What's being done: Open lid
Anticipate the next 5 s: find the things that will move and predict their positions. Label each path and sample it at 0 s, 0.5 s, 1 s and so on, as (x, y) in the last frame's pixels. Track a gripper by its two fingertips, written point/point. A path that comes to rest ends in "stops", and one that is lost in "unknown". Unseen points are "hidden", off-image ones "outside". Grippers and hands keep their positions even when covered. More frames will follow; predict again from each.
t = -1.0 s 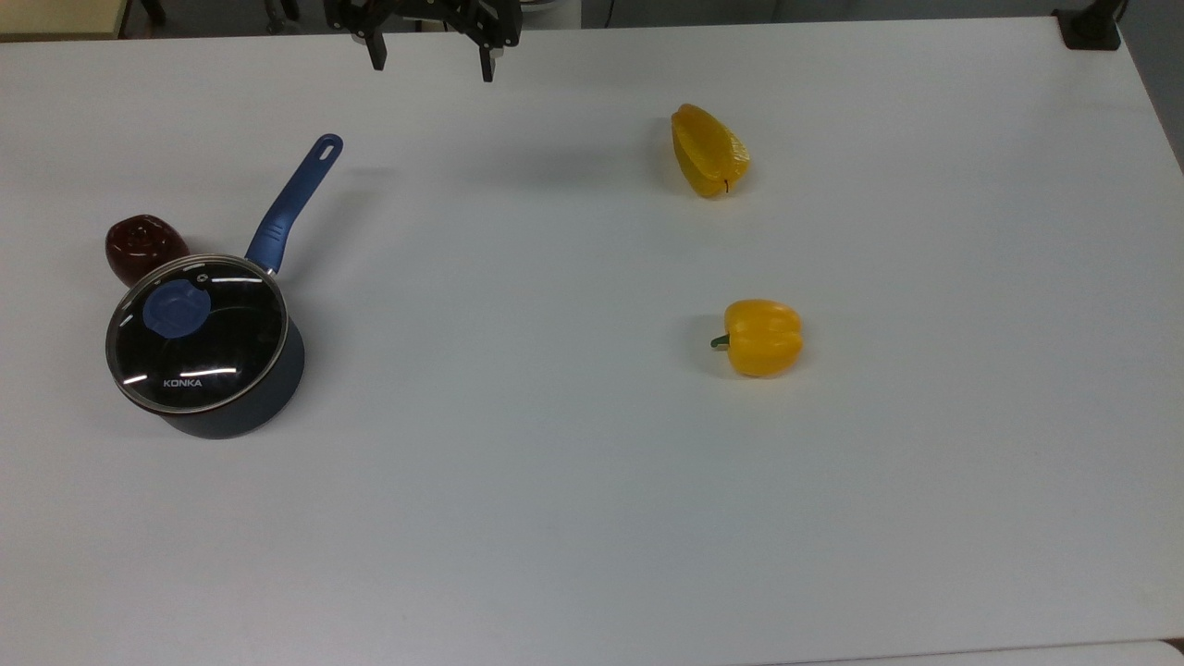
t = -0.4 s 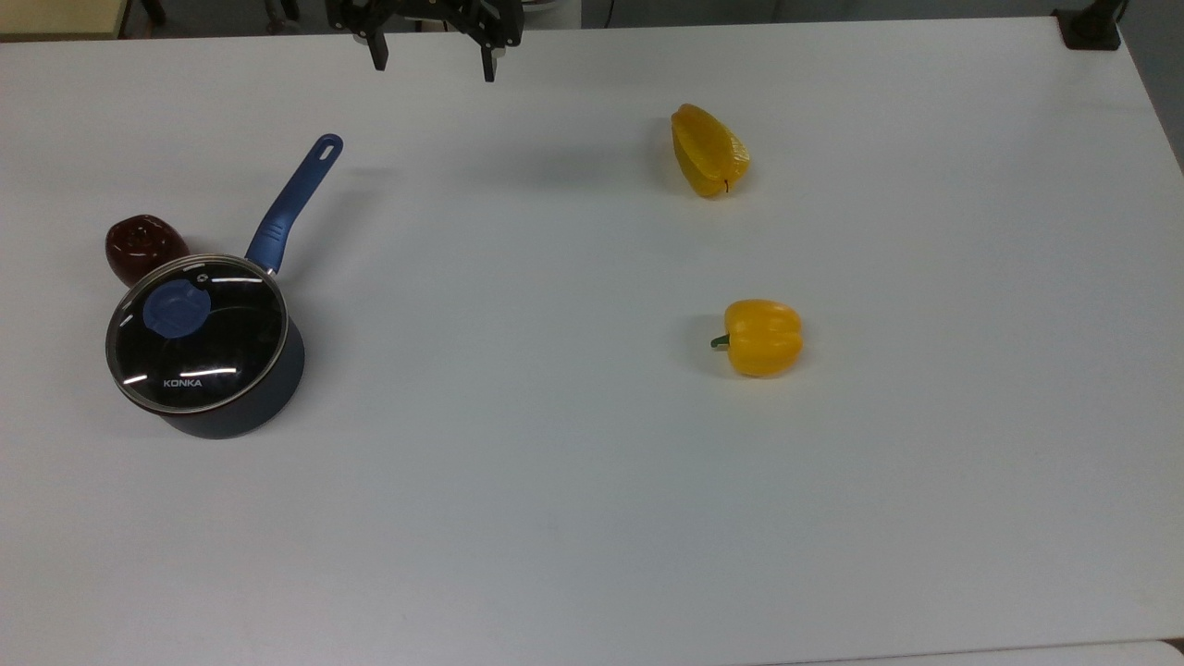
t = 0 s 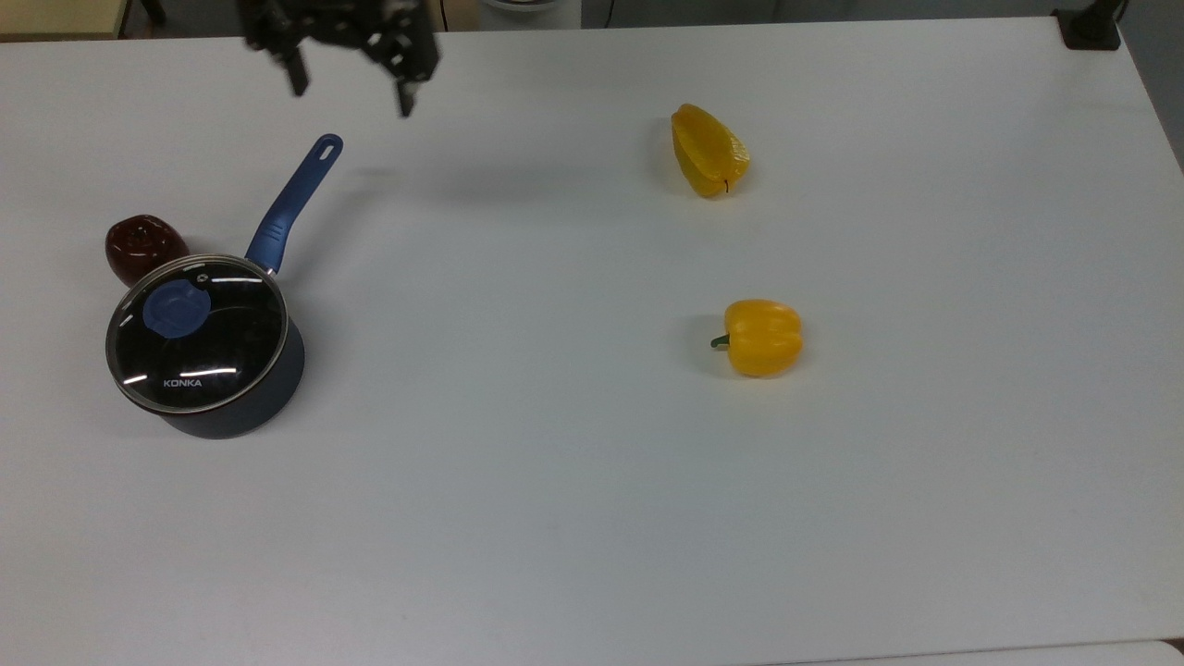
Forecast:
glass lid with blue knob: (196, 333) (196, 333) (196, 333) (195, 333) (190, 334) (217, 333) (371, 338) (525, 345) (560, 352) stops
gripper: (309, 92)/(406, 109) (165, 188)/(248, 220) (128, 265)/(207, 300) (140, 305)/(217, 339) (150, 317)/(204, 341) (132, 299)/(187, 325) (345, 318)/(401, 343) (496, 326)/(552, 346) (534, 341)/(588, 359) (533, 346)/(591, 364) (512, 328)/(592, 355)

